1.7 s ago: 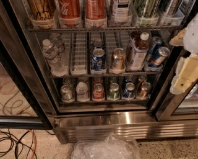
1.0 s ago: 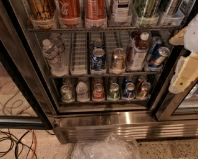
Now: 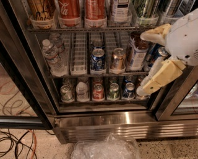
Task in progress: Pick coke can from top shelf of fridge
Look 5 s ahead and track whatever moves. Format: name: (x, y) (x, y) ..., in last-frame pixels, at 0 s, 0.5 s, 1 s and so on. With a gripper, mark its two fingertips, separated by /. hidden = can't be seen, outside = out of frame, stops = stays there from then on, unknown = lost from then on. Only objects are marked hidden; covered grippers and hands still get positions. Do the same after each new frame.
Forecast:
robot gripper: (139, 92)/(141, 37) (123, 96)/(134, 39) (108, 100)/(126, 41) (92, 98)/(120, 42) (74, 86)/(117, 38) (63, 78)/(115, 36) (63, 78)/(115, 35) (63, 72)/(115, 32) (60, 57)/(117, 20) (58, 46)/(119, 11) (57, 43)/(118, 7)

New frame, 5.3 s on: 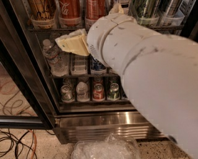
robot gripper: (56, 40)/(118, 4) (55, 35)/(115, 0) (57, 28)/(113, 0) (57, 22)/(111, 0) (51, 18)/(106, 0) (50, 17)/(105, 0) (52, 9)/(104, 0) (59, 9)/(106, 0) (65, 10)/(106, 0) (70, 12)/(106, 1) (72, 11)/(106, 0)

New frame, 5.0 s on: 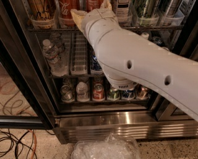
red coke can: (96, 11) (96, 11) (96, 11) (95, 11) (94, 11) (93, 9) (91, 6) (90, 5) (89, 7) (91, 8) (99, 15)
robot gripper: (72, 11)/(106, 0) (74, 7)/(107, 0) (76, 3)/(107, 0) (77, 2)/(107, 0) (79, 2)/(105, 0) (79, 2)/(103, 0) (77, 0)/(102, 0) (75, 0)/(100, 0) (74, 0)/(100, 0) (76, 2)/(102, 0) (83, 7)/(110, 2)

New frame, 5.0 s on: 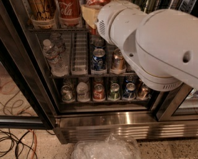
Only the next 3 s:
red coke can: (99, 15) (95, 14) (84, 9) (80, 11) (77, 13) (75, 18) (77, 32)
robot gripper: (83, 7)/(110, 2) (78, 5)/(107, 1) (64, 0)/(95, 0) (60, 0)/(92, 0) (56, 0)/(90, 0) (55, 6)/(89, 5) (57, 25)/(92, 20)

